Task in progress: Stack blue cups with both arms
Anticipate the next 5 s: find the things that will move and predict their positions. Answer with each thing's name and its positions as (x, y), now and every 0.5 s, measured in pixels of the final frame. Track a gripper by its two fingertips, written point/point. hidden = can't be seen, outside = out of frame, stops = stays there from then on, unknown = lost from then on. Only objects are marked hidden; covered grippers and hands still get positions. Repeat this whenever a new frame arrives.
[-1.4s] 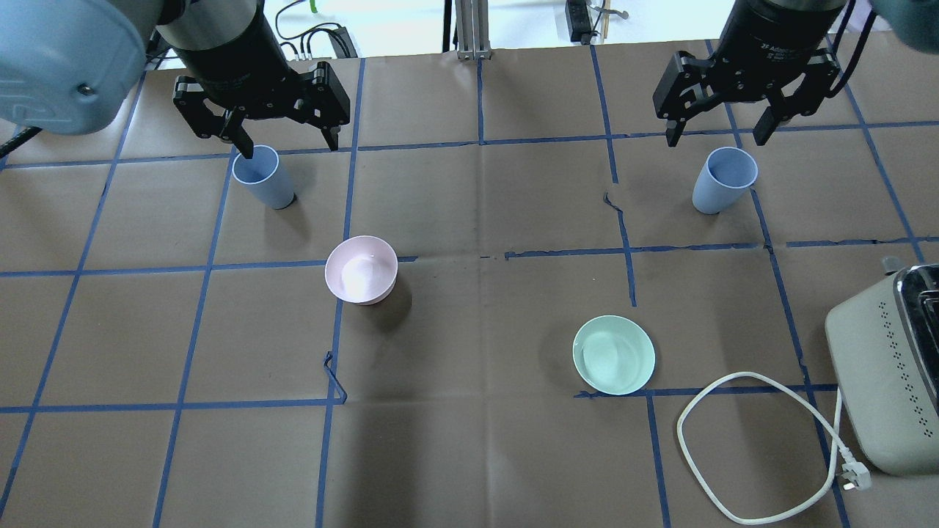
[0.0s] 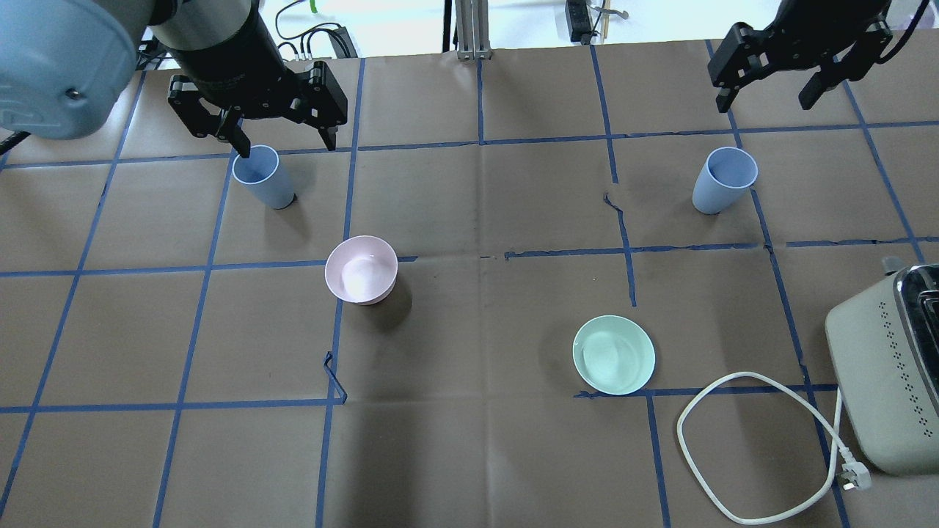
blue cup: (263, 176) (263, 176) (263, 176) (263, 176) (263, 176) (263, 176) (264, 173) (323, 166) (421, 170) (474, 175) (481, 176)
blue cup: (723, 180) (723, 180) (723, 180) (723, 180) (723, 180) (723, 181) (724, 182) (733, 156) (760, 117) (777, 102) (778, 106)
robot's left gripper: (252, 150)/(330, 142) (243, 143)/(316, 136) (220, 140)/(283, 136) (237, 151)/(292, 147) (254, 156)/(305, 153) (267, 167)/(306, 164) (281, 165)/(284, 165) (329, 149)/(331, 149) (447, 154)/(449, 154) (494, 167)/(495, 167) (472, 164)/(511, 153)
robot's right gripper: (725, 106)/(801, 103) (785, 65)/(855, 60) (766, 94)/(826, 88) (746, 153)/(801, 147) (742, 177)/(795, 173) (739, 178)/(788, 175) (750, 178)/(761, 178) (757, 159)/(759, 159) (794, 97)/(797, 97) (821, 87)/(824, 87) (816, 94)/(820, 94)

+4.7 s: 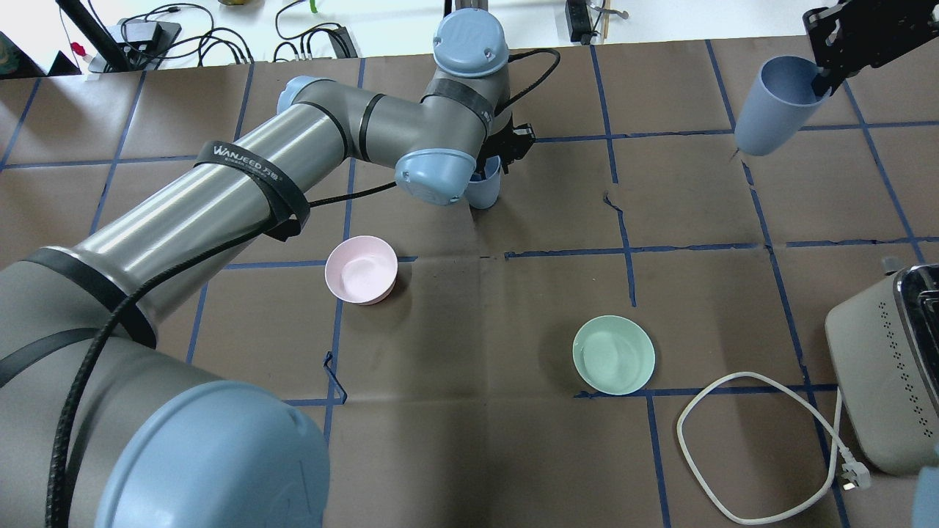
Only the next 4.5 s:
blue cup: (779, 104) (776, 108) (737, 94) (585, 89) (495, 114) (477, 137) (477, 147) (478, 151) stops
robot's left gripper: (485, 171)/(503, 165) (454, 155)/(510, 139) (369, 137)/(438, 122) (263, 154)/(339, 147) (230, 174)/(308, 167) stops
robot's right gripper: (819, 91)/(822, 91) (816, 94)/(819, 94) (781, 82)/(785, 83) (616, 78)/(619, 78) (512, 105)/(515, 106) (502, 126)/(504, 126) (502, 139)/(504, 139) (498, 139)/(505, 139) (503, 106)/(550, 112) (584, 83)/(654, 84)

